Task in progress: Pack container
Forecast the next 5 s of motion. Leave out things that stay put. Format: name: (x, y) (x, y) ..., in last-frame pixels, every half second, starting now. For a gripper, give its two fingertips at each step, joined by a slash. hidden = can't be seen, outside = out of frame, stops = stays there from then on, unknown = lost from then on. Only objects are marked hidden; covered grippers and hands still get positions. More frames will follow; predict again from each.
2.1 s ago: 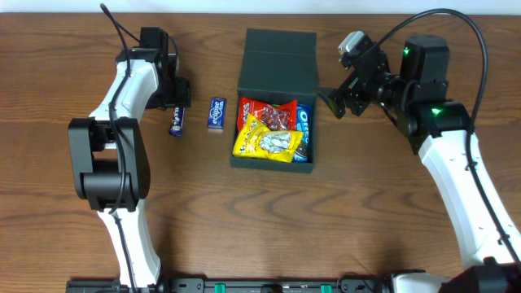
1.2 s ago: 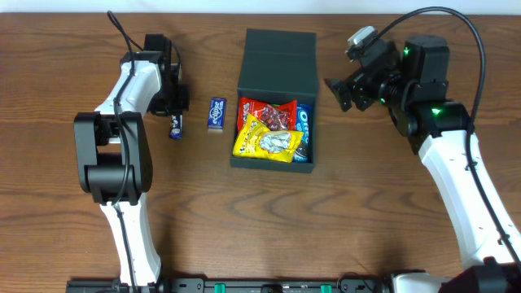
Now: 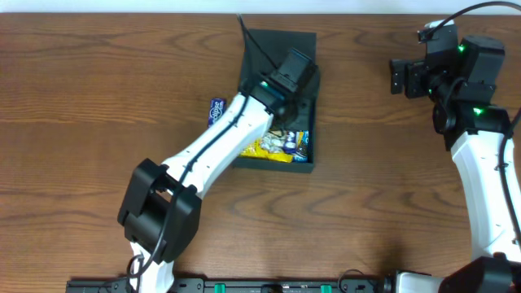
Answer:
blue Dairy Milk chocolate bar: (292, 125) (308, 130) stops
left gripper: (286, 123)/(299, 126) (299, 128)/(315, 131) (275, 111)/(304, 116) (191, 88)/(222, 85) (192, 109)/(219, 108) (203, 123)/(227, 125) (210, 125)/(230, 127) (211, 125)/(228, 127) (210, 121)/(225, 124) (211, 98)/(226, 101) (254, 111)/(269, 114)

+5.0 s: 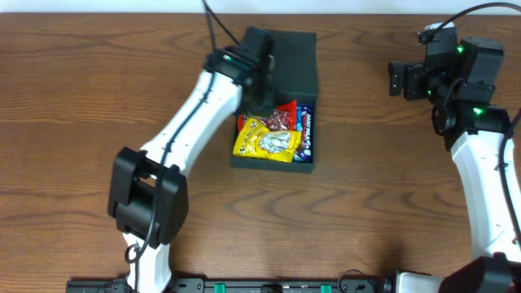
dark green box with hinged lid: (275, 101) (275, 101) (275, 101) (275, 101) (275, 101) (275, 101) (275, 101) (276, 99) (274, 97) (273, 110) (273, 133)
left gripper: (251, 109)/(266, 112) (287, 126)/(305, 131) (274, 105)/(300, 110) (200, 73)/(222, 71) (187, 62)/(198, 59) (217, 72)/(221, 69) (234, 77)/(237, 75) (239, 78)/(241, 76) (235, 57)/(236, 55) (233, 47)/(234, 45) (223, 58)/(225, 55)
right gripper: (390, 63)/(427, 61) (388, 63)/(426, 61) (378, 66)/(412, 62) (359, 83)/(374, 77) (345, 99)/(349, 94) (333, 96)/(335, 93) (325, 89)/(326, 86) (316, 83)/(317, 79) (312, 81)/(312, 78) (307, 81)/(308, 77) (319, 81)/(320, 78)

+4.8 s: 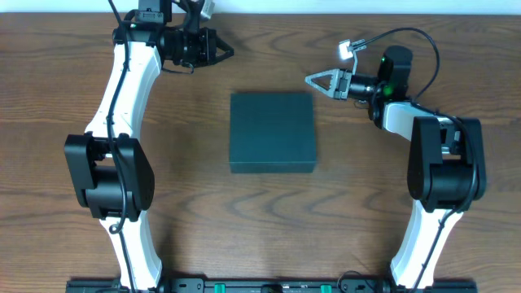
left gripper: (233, 54)/(234, 51) (204, 67)/(209, 63) (186, 88)/(192, 82) (168, 110)/(175, 101) (155, 175)/(169, 167) (148, 216)/(183, 214) (141, 216)/(188, 215) (127, 203)/(176, 200) (120, 189)/(165, 185) (127, 196)/(166, 191) (130, 200)/(167, 195)
right gripper: (305, 81)/(306, 77) (348, 81)/(349, 78) (363, 105)/(372, 104) (377, 129)/(395, 129) (384, 185)/(413, 189) (371, 226)/(411, 226) (363, 232)/(404, 230) stops

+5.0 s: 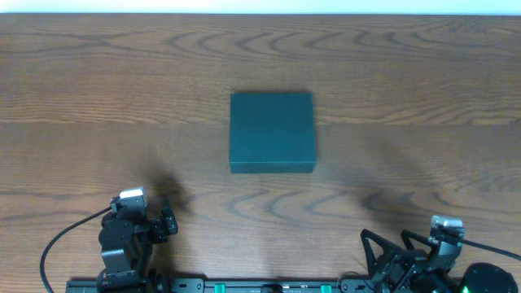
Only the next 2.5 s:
right gripper: (363, 230)/(403, 231) (359, 216)/(399, 216) (354, 201)/(395, 201) (352, 198)/(393, 198) stops

